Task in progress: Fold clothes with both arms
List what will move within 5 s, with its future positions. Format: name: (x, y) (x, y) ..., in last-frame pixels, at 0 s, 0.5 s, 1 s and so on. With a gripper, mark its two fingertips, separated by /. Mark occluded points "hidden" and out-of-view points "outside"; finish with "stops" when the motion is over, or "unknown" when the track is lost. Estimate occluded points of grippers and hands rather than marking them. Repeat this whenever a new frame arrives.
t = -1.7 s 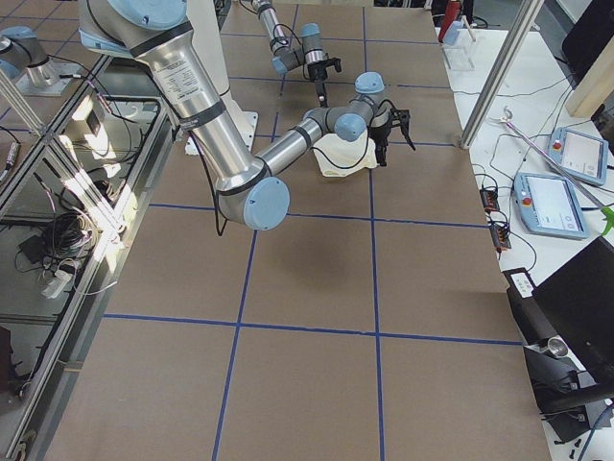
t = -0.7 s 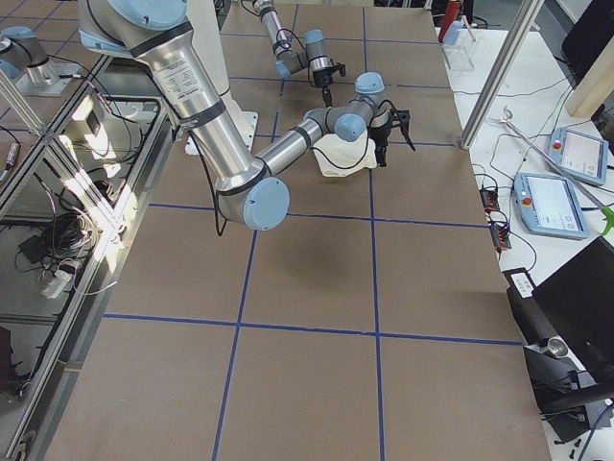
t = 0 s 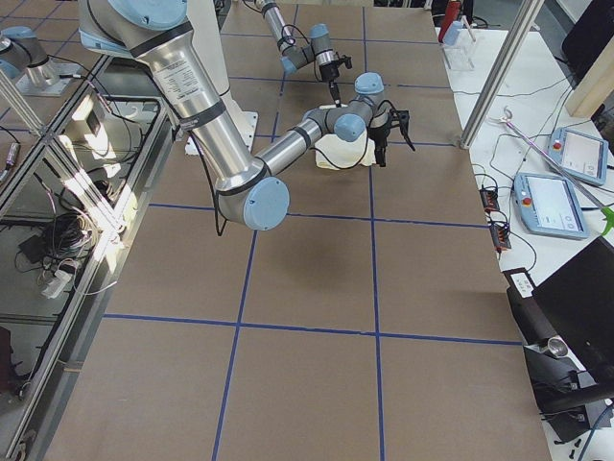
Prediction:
robot's left gripper: (340, 111)/(340, 111) (348, 100)/(347, 100) (349, 96)/(348, 94) (339, 106)/(339, 104) (335, 109)/(335, 107) (333, 109)/(333, 107) (331, 109)/(331, 108) (347, 91)/(345, 92) (359, 52)/(352, 59) (369, 5)/(359, 16) outside/(350, 5)
robot's right gripper: (384, 147)/(383, 166) (384, 147)/(383, 166) (384, 147)/(383, 165) (384, 147)/(383, 166) (383, 147)/(382, 166) (383, 148)/(381, 167) (382, 148)/(381, 167) (387, 153)/(386, 172) (375, 196)/(380, 217) (338, 284)/(347, 315) (298, 326)/(297, 363)

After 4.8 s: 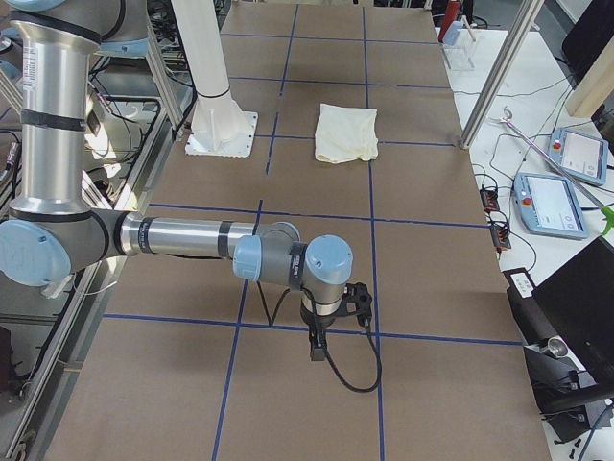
robot's left gripper: outside/(355, 6) outside/(337, 7) outside/(325, 1) stops
robot's right gripper: (312, 318)/(315, 353) (292, 325)/(291, 361) (292, 323)/(291, 359) (294, 320)/(293, 357) (295, 320)/(294, 357) (295, 320)/(294, 357) (295, 320)/(294, 357) (297, 319)/(296, 356) (297, 319)/(296, 355) (299, 316)/(298, 352) (299, 314)/(299, 350)

